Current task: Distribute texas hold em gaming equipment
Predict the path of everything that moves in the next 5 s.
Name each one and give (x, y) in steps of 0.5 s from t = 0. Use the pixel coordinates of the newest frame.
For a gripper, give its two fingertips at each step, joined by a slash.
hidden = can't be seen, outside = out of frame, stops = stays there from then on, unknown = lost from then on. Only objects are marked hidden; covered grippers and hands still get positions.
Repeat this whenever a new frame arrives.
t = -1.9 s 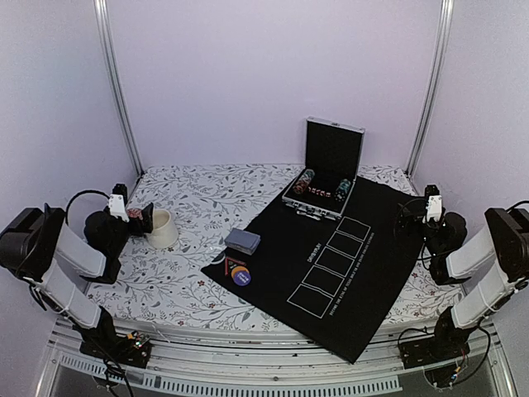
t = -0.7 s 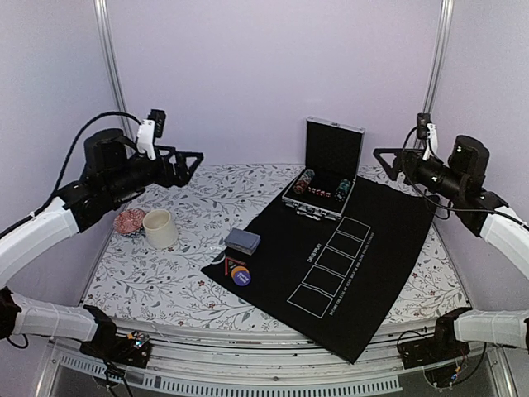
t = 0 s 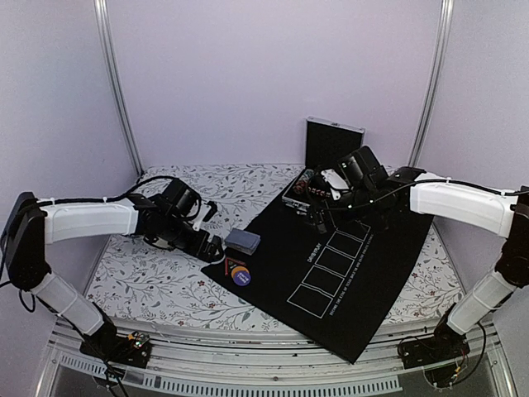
robot's left gripper: (196, 245)/(222, 256) (202, 255)/(227, 266) (220, 229)/(242, 243) (236, 212)/(235, 239) (238, 217)/(230, 241) (245, 221)/(237, 246) (246, 223)/(238, 247) (243, 222)/(235, 247) (212, 219)/(222, 239) (201, 240)/(217, 261) (207, 247)/(221, 267)
robot's right gripper: (304, 224)/(331, 214) (300, 246)/(329, 234) (291, 253)/(319, 240) (303, 244)/(329, 233) (312, 241)/(337, 232) (312, 243)/(337, 234) (311, 245)/(336, 237) (318, 227)/(343, 219) (319, 222)/(345, 215) (317, 227)/(343, 220) (319, 233)/(345, 226)

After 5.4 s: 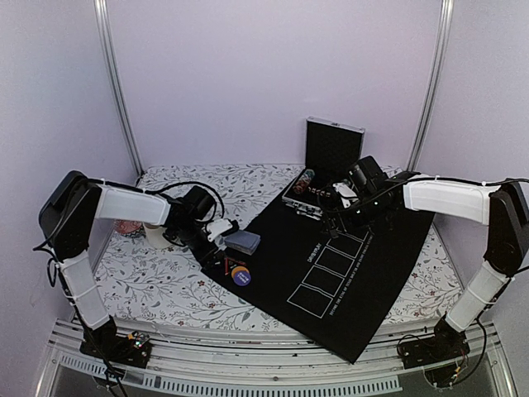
clear round dealer button: (216, 256) (216, 256) (216, 256) (213, 253) (222, 239) (245, 225) (255, 225) (255, 225) (279, 226) (357, 223) (377, 228)
robot's left gripper: (209, 249)/(220, 266) (207, 249)/(218, 264) (209, 250)/(218, 263) (206, 250)/(215, 263) (204, 233)/(213, 248) (242, 214)/(247, 236) (248, 214)/(253, 236) (249, 213)/(253, 236) (246, 206)/(256, 242) (222, 211)/(242, 237) (163, 177)/(195, 181)
robot's right gripper: (319, 233)/(345, 226) (319, 233)/(345, 226) (319, 233)/(345, 226) (318, 233)/(343, 227) (313, 228)/(338, 225) (280, 206)/(290, 210) (259, 212)/(267, 217) (259, 218)/(261, 219) (282, 220)/(284, 221) (368, 217)/(370, 219) (384, 224)/(386, 225)

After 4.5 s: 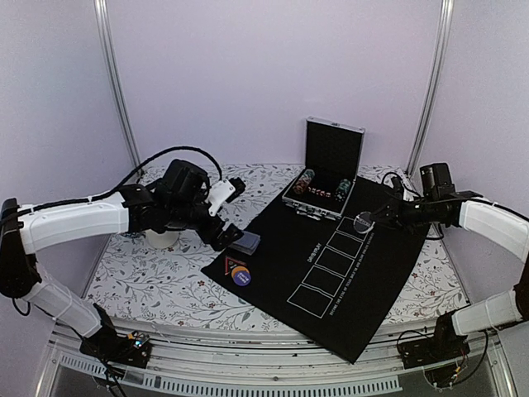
clear round dealer button: (364, 222) (378, 228) (384, 236) (391, 244) (391, 252) (392, 260) (399, 262) (399, 266) stops
robot's left gripper: (220, 209)/(241, 234) (161, 177)/(193, 180) (142, 183)/(175, 181) (139, 182)/(172, 181) (140, 180)/(173, 179) (139, 179)/(171, 179) (139, 180)/(171, 179) (139, 180)/(171, 179) (168, 186)/(196, 192) (216, 243)/(236, 265) (229, 259)/(244, 282)
robot's right gripper: (371, 218)/(372, 219) (385, 224)/(387, 225) (397, 234)/(398, 236) (398, 240)/(400, 242) (397, 258)/(399, 260) (399, 258)/(401, 260) (406, 258)/(408, 261) (414, 237)/(427, 251) (353, 222)/(373, 227) (329, 228)/(355, 227) (328, 238)/(354, 236)

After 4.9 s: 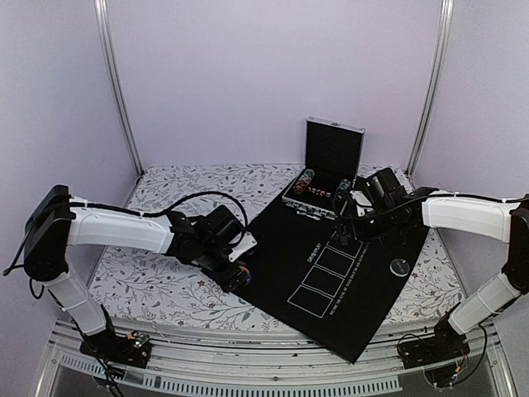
purple small blind button: (241, 278) (241, 278) (242, 276) hidden (251, 219) (254, 213) (254, 210) (300, 183) (332, 181) (349, 190) (359, 199)
orange round button: (240, 273) (240, 273) (245, 271) hidden hidden hidden hidden (202, 224) (202, 224) (202, 224) hidden
robot's left gripper: (228, 259)/(243, 283) (230, 263)/(243, 286) (236, 269)/(242, 280) (245, 272)/(245, 273) (248, 241)/(248, 241) (246, 207)/(246, 207) (246, 207)/(247, 207) (227, 188)/(244, 207) (192, 206)/(219, 215) (185, 220)/(207, 228) (190, 224)/(208, 229)
robot's right gripper: (328, 238)/(354, 236) (327, 239)/(352, 238) (326, 240)/(352, 238) (326, 240)/(352, 239) (313, 224)/(329, 219) (270, 225)/(270, 214) (263, 211)/(263, 210) (301, 186)/(301, 186) (347, 184)/(348, 184) (353, 193)/(354, 194) (378, 197)/(378, 197)

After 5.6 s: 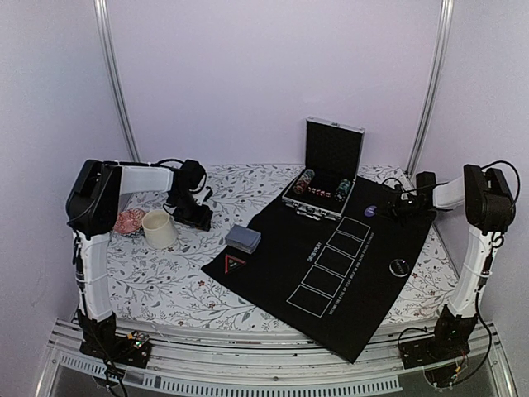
robot's left gripper: (190, 224)/(207, 230) (191, 225)/(207, 230) (193, 225)/(209, 230) (195, 225)/(207, 229) (197, 222)/(211, 227) (199, 222)/(210, 226) (198, 221)/(209, 226) (197, 217)/(213, 224) (202, 223)/(218, 231) (205, 226)/(217, 231) (203, 233)/(214, 238)
robot's right gripper: (376, 211)/(376, 211) (376, 208)/(384, 218) (379, 207)/(391, 216) stops

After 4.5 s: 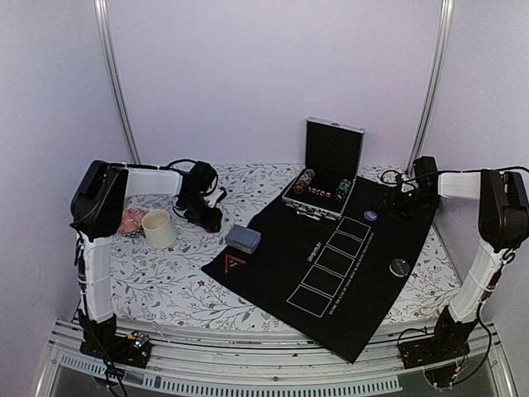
orange round button: (210, 227) hidden (206, 255) (208, 256) (211, 258) hidden hidden hidden hidden (212, 261) (212, 261)
robot's left gripper: (205, 226)/(217, 231) (203, 233)/(214, 238) (201, 248)/(212, 253) (203, 251)/(213, 256) (205, 254)/(215, 259) (213, 258)/(223, 265) (197, 248)/(218, 259) (200, 254)/(219, 266) (205, 254)/(219, 263) stops

